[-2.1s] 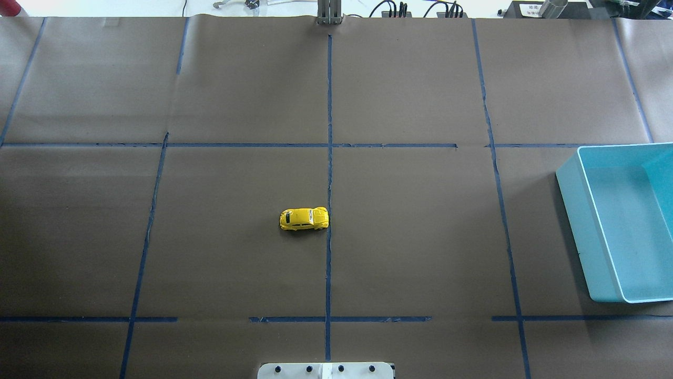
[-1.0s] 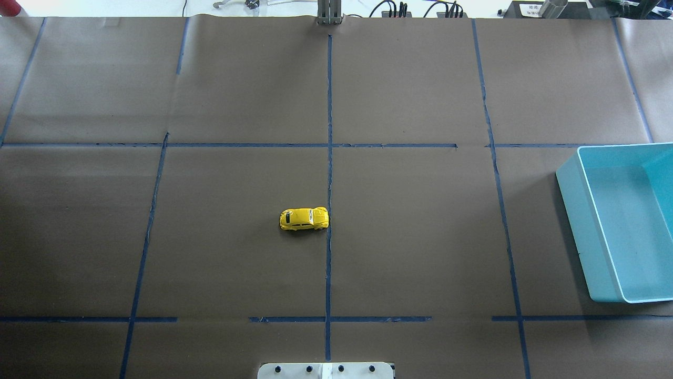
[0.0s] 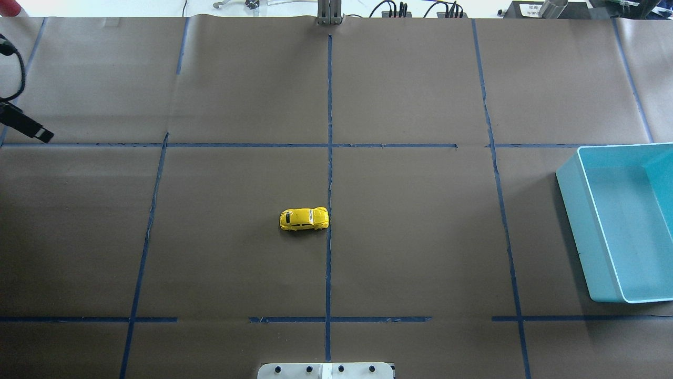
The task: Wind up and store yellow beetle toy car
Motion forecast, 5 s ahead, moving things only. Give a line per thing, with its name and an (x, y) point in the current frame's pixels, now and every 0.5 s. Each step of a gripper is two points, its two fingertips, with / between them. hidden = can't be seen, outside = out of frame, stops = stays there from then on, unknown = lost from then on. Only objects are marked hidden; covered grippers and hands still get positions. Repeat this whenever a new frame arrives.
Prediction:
robot's left gripper: (22, 120)/(51, 139) (156, 136)/(175, 163) (252, 158)/(266, 192) (292, 163)/(307, 200) (296, 160)/(298, 201) (296, 174)/(295, 213) (315, 182)/(313, 220) (322, 196)/(320, 234) (318, 198)/(315, 236) (312, 199)/(310, 236) (311, 202)/(309, 237)

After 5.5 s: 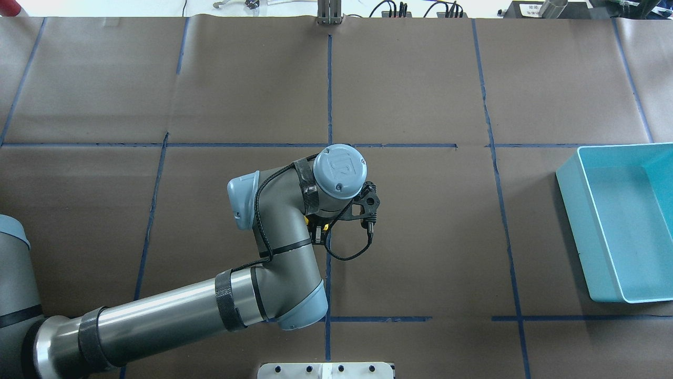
yellow beetle toy car: (304, 219) (317, 211) (329, 203) (338, 198) (337, 205) (334, 207) (333, 206) (333, 207) (330, 207) (325, 208) (320, 210)
robot's left gripper: (313, 210)/(311, 232) (319, 200)/(318, 221) (335, 180)/(336, 201) (346, 186)/(347, 207) (344, 194)/(345, 214) (340, 196)/(341, 216) (340, 195)/(341, 215) (340, 195)/(341, 216) (337, 196)/(338, 216) (334, 197)/(334, 217) (327, 199)/(328, 219)

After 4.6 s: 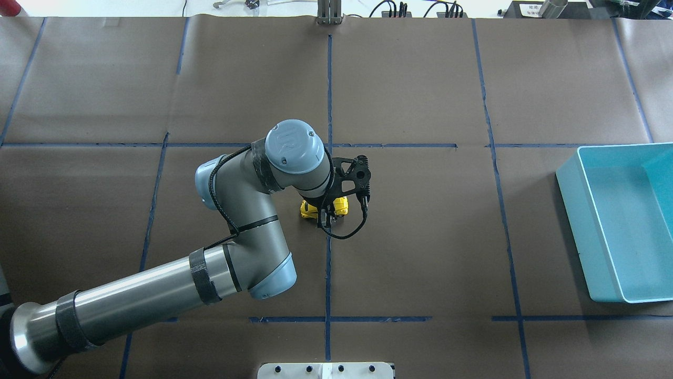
yellow beetle toy car: (324, 208) (318, 210) (313, 212) (307, 213) (301, 215) (295, 216) (288, 216) (281, 216) (277, 216) (276, 216) (271, 218)
robot's left gripper: (332, 197)/(332, 217) (326, 199)/(326, 219) (321, 201)/(321, 221) (316, 202)/(316, 222) (311, 204)/(310, 224) (304, 205)/(303, 226) (298, 206)/(296, 227) (289, 205)/(288, 225) (286, 205)/(285, 225) stops

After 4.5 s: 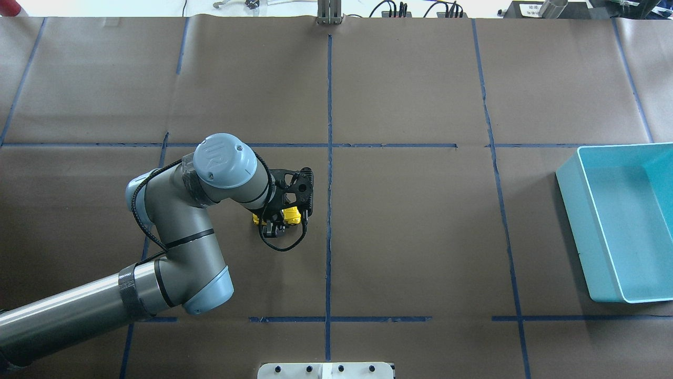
yellow beetle toy car: (277, 216) (272, 218) (268, 219) (284, 218) (388, 216) (496, 214) (536, 213) stops
robot's left gripper: (286, 205)/(285, 225) (283, 206)/(282, 226) (278, 208)/(277, 228) (278, 204)/(276, 232) (277, 199)/(275, 236) (276, 198)/(274, 235) (271, 190)/(269, 227) (246, 173)/(246, 212) (201, 137)/(206, 176) (142, 118)/(150, 154) (71, 111)/(88, 143)

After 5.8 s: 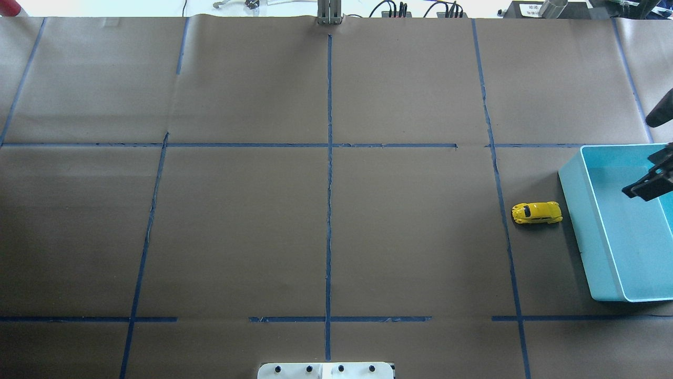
yellow beetle toy car: (536, 213) (536, 213) (536, 213) (536, 213) (536, 213) (536, 213) (536, 213) (536, 212) (536, 212) (536, 209) (546, 195)
robot's right gripper: (627, 192)/(649, 162) (568, 220)/(576, 182) (544, 228)/(540, 188) (531, 241)/(522, 202) (537, 237)/(525, 200) (545, 231)/(531, 194) (547, 232)/(533, 195) (547, 232)/(534, 196) (540, 225)/(530, 198) (537, 219)/(531, 201) (541, 206)/(536, 186)

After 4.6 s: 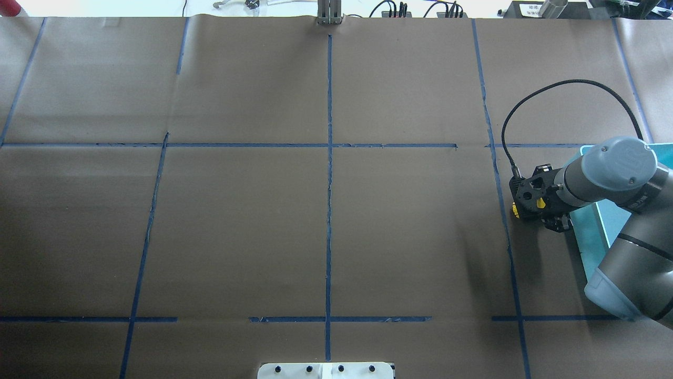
yellow beetle toy car: (536, 207) (551, 192) (596, 193) (622, 202) (625, 211) (628, 220) (628, 225) stops
robot's right gripper: (538, 217)/(531, 199) (545, 203)/(540, 183) (595, 201)/(589, 180) (653, 223)/(646, 202) (662, 231)/(655, 211) (644, 231)/(637, 212) (630, 233)/(623, 214) (632, 237)/(623, 211) (650, 238)/(638, 199) outside outside

